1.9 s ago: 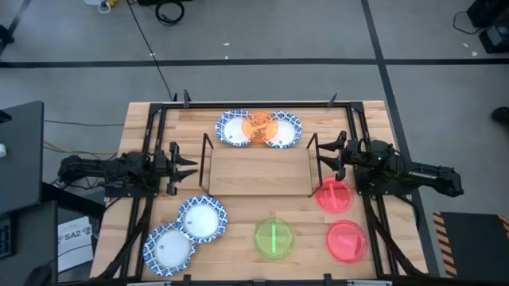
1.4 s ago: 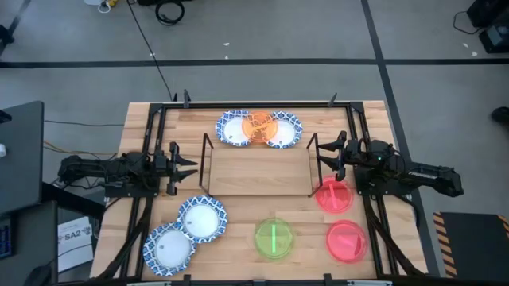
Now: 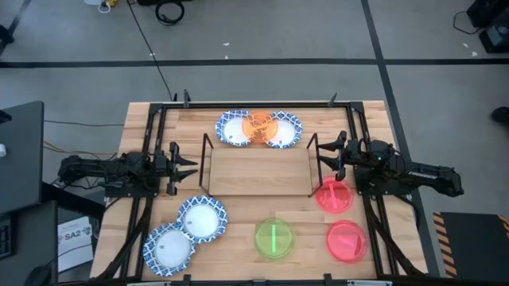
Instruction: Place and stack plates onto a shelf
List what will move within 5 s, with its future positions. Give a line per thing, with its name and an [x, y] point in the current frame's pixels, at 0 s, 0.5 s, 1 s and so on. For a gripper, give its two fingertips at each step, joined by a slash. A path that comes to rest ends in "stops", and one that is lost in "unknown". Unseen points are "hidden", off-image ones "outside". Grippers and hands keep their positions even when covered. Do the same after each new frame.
robot's right gripper: [316, 155]/[317, 145] [317, 154]/[319, 139] [318, 154]/[319, 138] [331, 139]/[332, 123] [315, 117]/[324, 106] [291, 98]/[303, 90] [278, 103]/[289, 97] [272, 116]/[281, 111] [270, 124]/[279, 119] [267, 128]/[276, 123] [267, 129]/[276, 124]

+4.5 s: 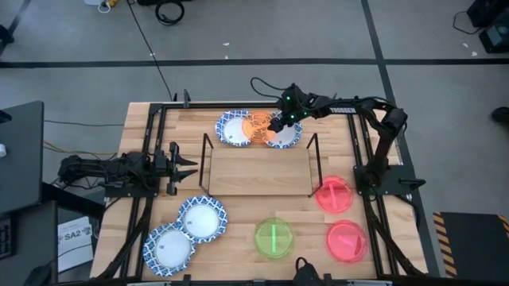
orange plastic plate: [260, 126] [259, 126] [258, 127] [258, 128] [258, 128] [257, 130] [257, 132] [259, 135] [260, 133] [270, 136] [284, 151]
robot's right gripper: [267, 128]/[276, 123] [267, 129]/[276, 124] [269, 128]/[275, 125] [270, 127]/[275, 124] [270, 126]/[275, 124] [271, 126]/[274, 124] [272, 125]/[273, 125] [273, 125]/[273, 125] [272, 122]/[272, 122] [279, 118]/[279, 118] [295, 135]/[295, 135]

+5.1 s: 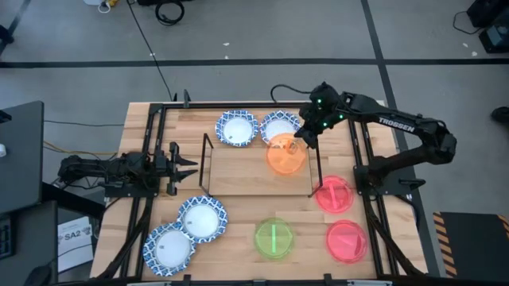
orange plastic plate: [286, 154] [285, 167] stops
robot's left gripper: [198, 164]/[198, 171] [198, 164]/[198, 171] [198, 164]/[198, 171] [198, 164]/[198, 171] [198, 164]/[198, 171] [198, 164]/[198, 171] [198, 164]/[198, 171] [198, 164]/[198, 171] [194, 159]/[193, 165] [183, 138]/[183, 144] [186, 122]/[188, 127]
robot's right gripper: [294, 137]/[294, 137] [289, 149]/[289, 149] [287, 153]/[287, 153] [289, 152]/[289, 152] [289, 150]/[289, 150] [289, 151]/[289, 148] [288, 153]/[289, 147] stops

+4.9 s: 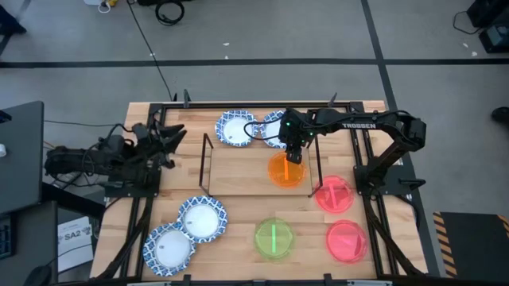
robot's left gripper: [185, 125]/[187, 130] [181, 101]/[188, 109] [190, 90]/[198, 96] [199, 93]/[206, 96] [200, 98]/[207, 100] [208, 109]/[214, 111] [215, 120]/[221, 122] [213, 120]/[220, 123] [216, 127]/[223, 129] stops

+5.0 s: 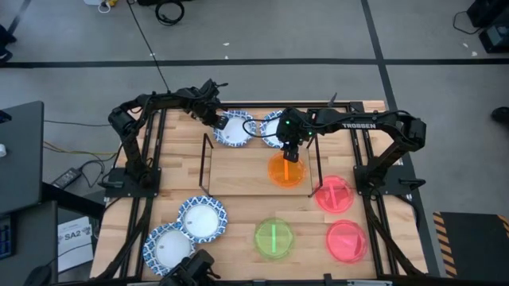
blue-rimmed paper plate: [235, 128] [235, 123] [239, 114] [241, 131] [243, 151] [241, 178] [242, 171] [241, 165] stops
robot's left gripper: [219, 127]/[220, 127] [221, 122]/[221, 122] [224, 104]/[224, 104] [226, 105]/[226, 105] [233, 137]/[233, 137] [237, 157]/[237, 157] [236, 152]/[236, 152] [234, 149]/[234, 149] [233, 149]/[234, 150] [234, 149]/[234, 150] [235, 145]/[236, 150]
robot's right gripper: [281, 150]/[282, 143] [281, 150]/[282, 143] [282, 146]/[284, 138] [295, 137]/[296, 129] [303, 133]/[305, 125] stops

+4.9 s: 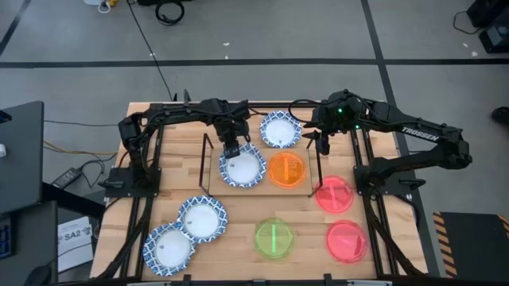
robot's left gripper: [235, 146]/[236, 150] [235, 144]/[237, 152] [235, 141]/[237, 149] [234, 135]/[236, 144] [220, 141]/[223, 149] [193, 167]/[199, 175] [172, 196]/[179, 203] [176, 211]/[184, 218] stops

